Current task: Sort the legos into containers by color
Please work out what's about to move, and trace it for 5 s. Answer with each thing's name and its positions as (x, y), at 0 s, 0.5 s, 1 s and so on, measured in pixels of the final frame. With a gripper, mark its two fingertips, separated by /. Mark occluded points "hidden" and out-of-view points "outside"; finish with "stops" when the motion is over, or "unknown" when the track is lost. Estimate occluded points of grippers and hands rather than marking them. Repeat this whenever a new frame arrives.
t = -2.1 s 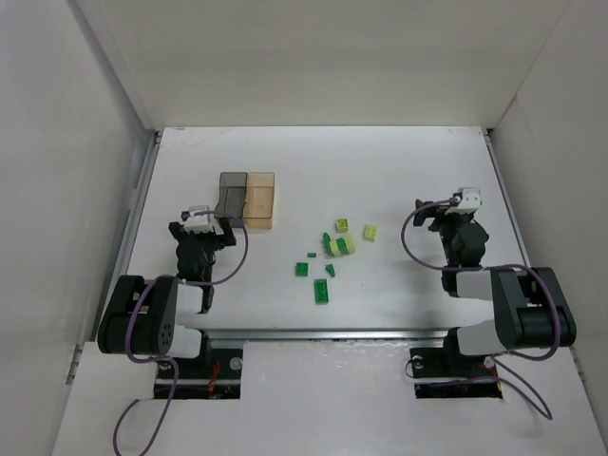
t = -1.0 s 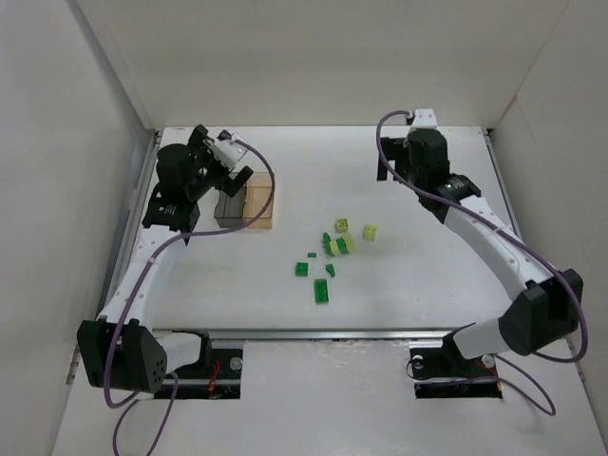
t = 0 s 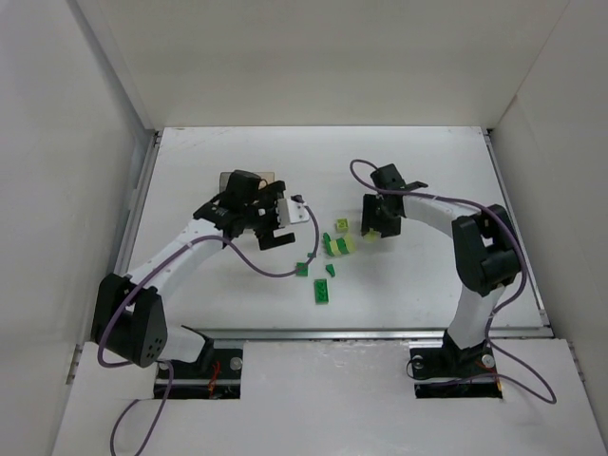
lime square brick: (371, 234) (351, 213) (262, 164) (258, 209) (263, 209) hidden hidden hidden (265, 211) hidden (265, 211)
robot's left gripper: (279, 202)/(285, 238) (244, 195)/(268, 221) (164, 190)/(202, 188) (167, 193)/(205, 190) (185, 187)/(222, 192) (272, 202)/(279, 237) (304, 249)/(292, 280) (306, 264)/(300, 286) (305, 266)/(304, 275) (244, 181)/(252, 187) (215, 186)/(228, 189)
robot's right gripper: (364, 233)/(382, 235) (354, 206)/(364, 207) (258, 171)/(265, 168) (247, 205)/(263, 199) (268, 177)/(285, 171) (339, 181)/(361, 182) (351, 201)/(374, 200) (357, 210)/(380, 209) stops

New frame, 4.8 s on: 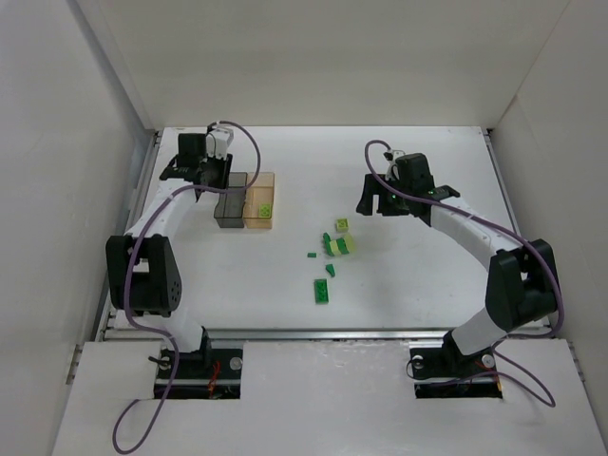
robot's left gripper: (218, 181)/(228, 183) (217, 185)/(234, 190) (239, 190)/(257, 200) (297, 231)/(301, 247) (313, 251)/(314, 264) (314, 250)/(315, 259) (316, 254)/(316, 257) (306, 248)/(307, 250) (253, 181)/(257, 182) (231, 188)/(234, 189) (229, 192)/(249, 199)
robot's right gripper: (358, 209)/(381, 209) (356, 210)/(380, 209) (358, 208)/(382, 207) (369, 214)/(394, 215) (381, 224)/(407, 226) (384, 222)/(409, 225) (385, 222)/(410, 224) (384, 222)/(410, 224) (377, 218)/(403, 221) (368, 209)/(393, 210) (368, 209)/(393, 210)

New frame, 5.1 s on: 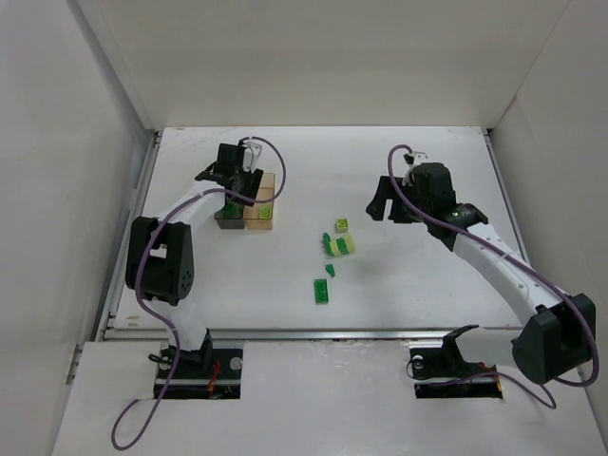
long green brick: (321, 291) (321, 291) (321, 291) (321, 291) hidden hidden hidden hidden hidden (237, 213) hidden
robot's left gripper: (230, 192)/(249, 198) (301, 223)/(309, 259) (326, 282)/(319, 316) (321, 271)/(326, 303) (322, 275)/(326, 304) (317, 283)/(319, 303) (252, 199)/(269, 211) (222, 197)/(238, 208) (227, 197)/(243, 208) (226, 191)/(245, 207) (264, 187)/(277, 212)
robot's right gripper: (367, 209)/(392, 210) (370, 225)/(395, 225) (374, 237)/(399, 239) (377, 239)/(402, 241) (375, 242)/(401, 244) (375, 241)/(400, 243) (359, 230)/(385, 230) (347, 220)/(372, 217) (346, 221)/(372, 218) (347, 220)/(373, 216) (353, 220)/(379, 218)

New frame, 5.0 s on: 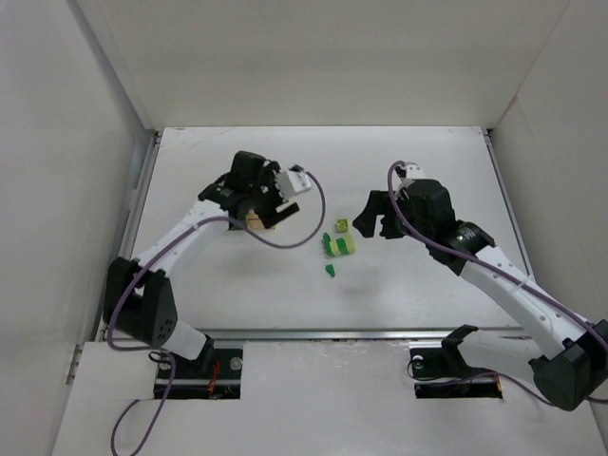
small green wedge brick: (330, 270) hidden hidden hidden hidden hidden hidden hidden hidden (238, 197) (238, 197)
small lime brick: (342, 225) (342, 225) hidden hidden (342, 225) (342, 225) (342, 225) (342, 225) (334, 218) hidden (256, 214)
robot's left gripper: (273, 190)/(284, 215) (343, 259)/(325, 280) (341, 272)/(324, 284) (335, 271)/(330, 274) (333, 250)/(332, 254) (263, 182)/(267, 184) (236, 187)/(241, 188) (227, 196)/(245, 201) (226, 193)/(244, 198) (210, 193)/(227, 195) (203, 192)/(235, 195)
robot's right gripper: (354, 221)/(380, 220) (371, 230)/(397, 230) (379, 236)/(407, 236) (377, 237)/(405, 237) (367, 233)/(395, 233) (337, 213)/(365, 213) (332, 218)/(358, 218) (333, 225)/(353, 225) (331, 218)/(341, 218) (273, 179)/(282, 178) (251, 204)/(273, 200)

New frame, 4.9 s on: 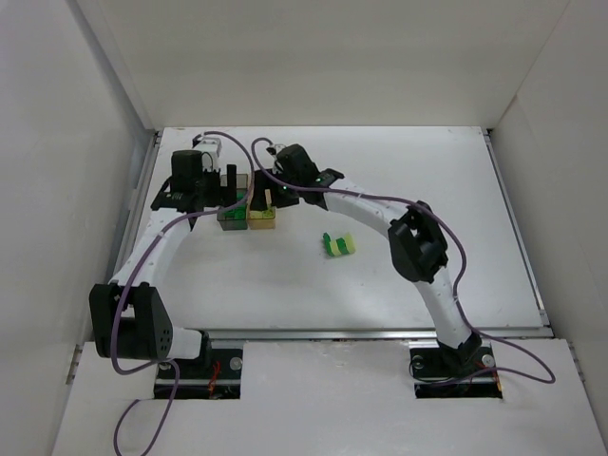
green curved brick: (327, 244) (327, 244) (327, 244) (327, 244) (325, 248) (322, 249) (321, 247) (321, 248) (320, 253) (319, 256) (327, 244)
lime curved brick: (334, 247) (334, 247) (334, 247) (334, 247) (332, 251) (329, 252) (327, 250) (327, 252) (325, 256) (326, 256) (335, 241)
robot's left gripper: (201, 191)/(234, 194) (213, 192)/(244, 198) (229, 195)/(257, 204) (233, 195)/(260, 205) (232, 196)/(260, 205) (235, 198)/(261, 208) (293, 222)/(297, 253) (312, 228)/(298, 258) (324, 239)/(312, 256) (318, 252)/(316, 255) (321, 241)/(319, 245)
robot's right gripper: (252, 206)/(273, 202) (288, 207)/(314, 201) (354, 229)/(378, 235) (352, 236)/(368, 241) (343, 241)/(355, 244) (343, 242)/(343, 242) (342, 240)/(342, 240) (341, 237)/(341, 237) (337, 241)/(337, 241) (334, 238)/(334, 238) (329, 232)/(346, 235)

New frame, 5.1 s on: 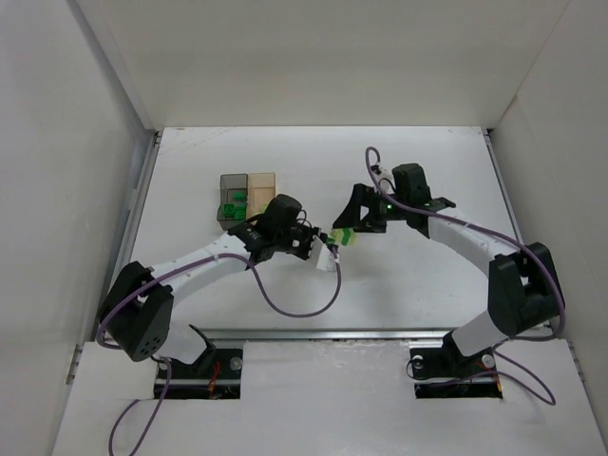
green and lime brick stack: (348, 237) (366, 241) (367, 241) (367, 241) (366, 241) (361, 241) (353, 238) (324, 226) (320, 232) (318, 234) (317, 247)
green curved brick: (330, 240) hidden hidden hidden (238, 206) (239, 205) (239, 205) hidden hidden hidden hidden
lime curved brick: (337, 236) (362, 232) (362, 232) (362, 232) (362, 232) hidden (347, 229) (316, 219) (316, 220) (309, 215) (280, 193)
robot's left gripper: (320, 236)/(319, 241) (312, 230)/(313, 234) (221, 185)/(225, 186) (227, 202)/(233, 203) (219, 195)/(245, 200) (209, 144)/(244, 159) (260, 167)/(281, 198) (304, 207)/(314, 236) (308, 218)/(311, 226) (301, 212)/(305, 218) (268, 200)/(273, 203)
robot's right gripper: (333, 225)/(351, 229) (341, 228)/(361, 233) (347, 225)/(370, 231) (350, 229)/(377, 234) (351, 234)/(380, 235) (358, 241)/(368, 241) (349, 236)/(358, 235) (321, 233)/(329, 230) (316, 237)/(324, 233) (315, 241)/(323, 237) (316, 246)/(325, 244)

